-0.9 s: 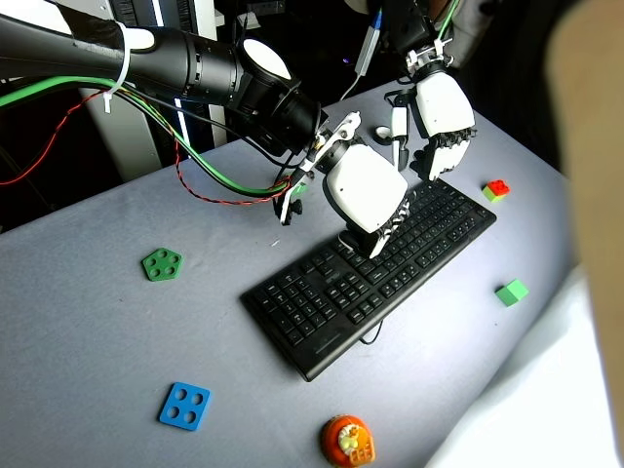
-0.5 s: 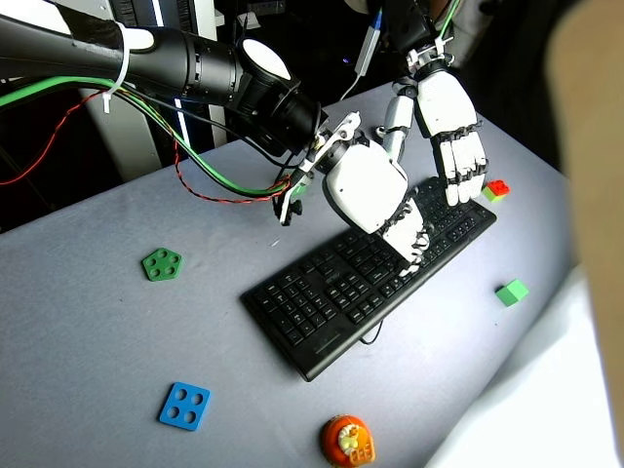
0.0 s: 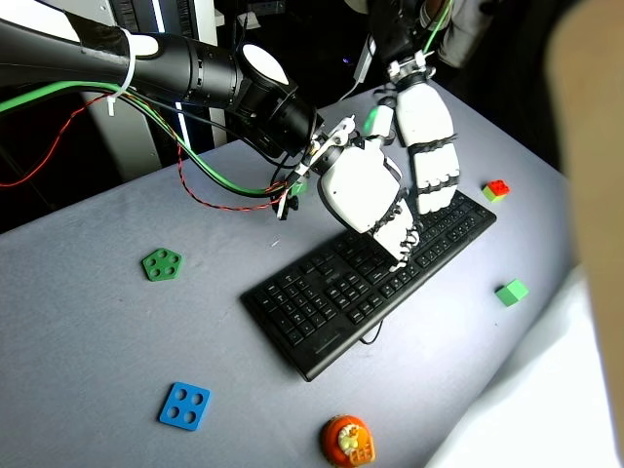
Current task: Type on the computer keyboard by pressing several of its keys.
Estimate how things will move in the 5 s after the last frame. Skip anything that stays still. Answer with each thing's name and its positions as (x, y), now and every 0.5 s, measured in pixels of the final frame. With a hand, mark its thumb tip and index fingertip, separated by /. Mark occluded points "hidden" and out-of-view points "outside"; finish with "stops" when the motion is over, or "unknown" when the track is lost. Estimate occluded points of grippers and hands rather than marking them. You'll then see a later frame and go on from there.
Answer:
left white robot hand: (413, 240) (401, 230) (397, 228) (394, 225) (384, 226) (384, 227) (385, 229) (394, 231) (397, 237) (388, 244) (382, 247)
right white robot hand: (371, 162)/(423, 213) (374, 164)/(421, 212) (375, 165)/(420, 213) (375, 167)/(420, 215) (376, 172)/(408, 214) (376, 173)/(409, 214) (376, 175)/(416, 217) (378, 175)/(422, 219) (388, 185)/(442, 217) (391, 199)/(455, 216) (396, 204)/(457, 220)

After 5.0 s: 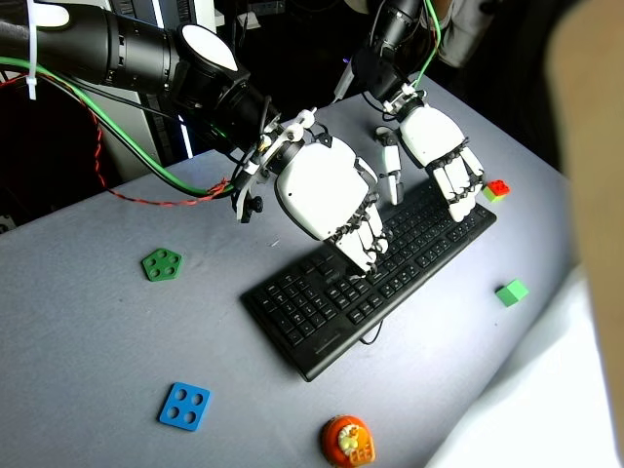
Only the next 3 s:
left white robot hand: (382, 247) (382, 248) (382, 249) (380, 251) (382, 249) (377, 231) (372, 218)
right white robot hand: (396, 204)/(457, 220) (403, 204)/(459, 222) (410, 205)/(461, 224) (390, 207)/(456, 227) (380, 191)/(448, 219) (382, 172)/(438, 196) (384, 161)/(432, 180)

